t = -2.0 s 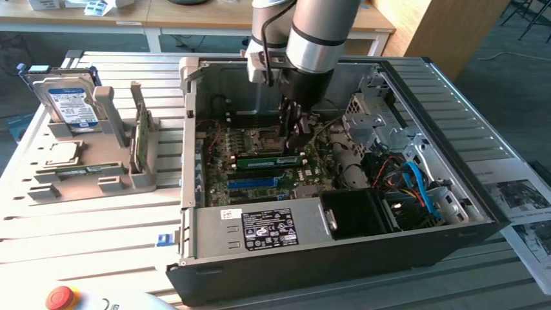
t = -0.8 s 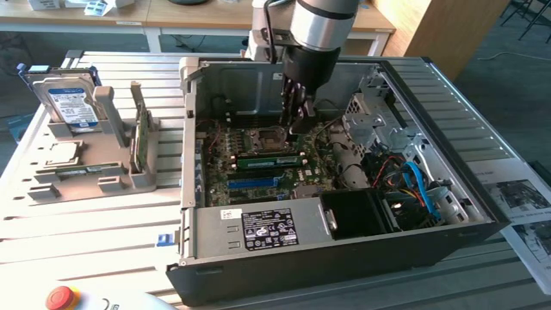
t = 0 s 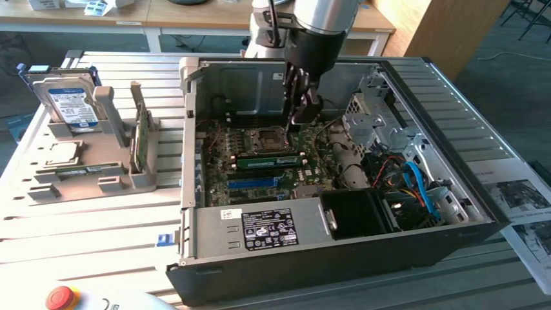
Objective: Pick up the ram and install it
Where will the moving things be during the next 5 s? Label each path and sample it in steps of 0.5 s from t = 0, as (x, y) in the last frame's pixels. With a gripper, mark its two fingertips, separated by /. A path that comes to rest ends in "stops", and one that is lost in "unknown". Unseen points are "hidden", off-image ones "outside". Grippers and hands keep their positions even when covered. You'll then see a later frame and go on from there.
gripper: (286, 117)/(291, 132) (287, 113)/(291, 128) (288, 109)/(292, 125) (289, 106)/(293, 122) (289, 106)/(293, 122) (289, 106)/(293, 122) (289, 106)/(293, 121) (289, 110)/(292, 119) (290, 113)/(291, 115) stops

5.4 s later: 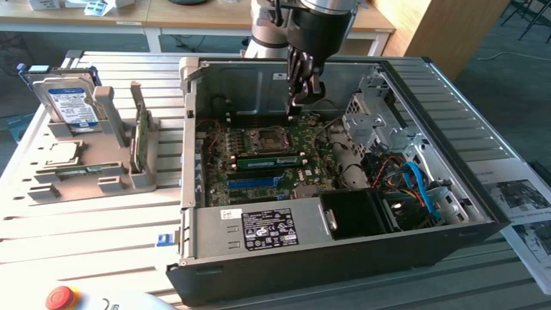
gripper: (291, 114)/(291, 114) (292, 114)/(292, 114) (293, 114)/(293, 114) (293, 114)/(293, 114) (293, 114)/(293, 114) (293, 114)/(293, 114) (297, 114)/(297, 114) (303, 115)/(303, 115) (306, 115)/(306, 115) (306, 116)/(306, 116) (305, 120)/(305, 120)

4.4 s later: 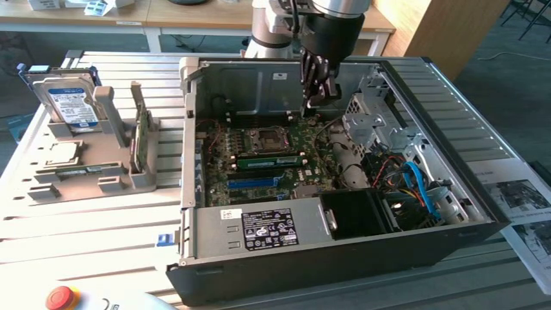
gripper: (306, 116)/(306, 116) (305, 120)/(305, 120) (304, 123)/(304, 124) (303, 127)/(303, 128) (302, 131)/(303, 131) (302, 135)/(302, 135) (301, 139)/(301, 139) (300, 142)/(300, 142) (299, 145)/(299, 146) (298, 149)/(298, 149) (297, 152)/(297, 152)

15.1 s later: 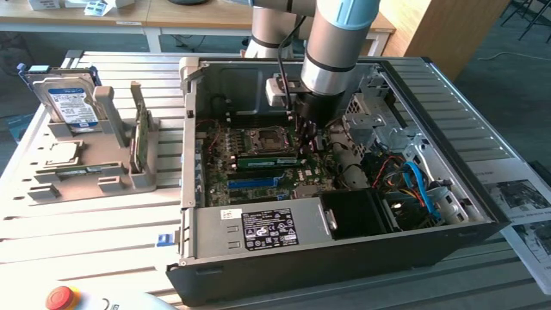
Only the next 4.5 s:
gripper: (300, 158)/(300, 158) (300, 157)/(300, 157) (300, 156)/(300, 156) (300, 154)/(300, 154) (301, 154)/(301, 154) (298, 154)/(298, 154) (290, 154)/(290, 154) (281, 154)/(281, 154) (273, 155)/(273, 155) (265, 155)/(265, 155)

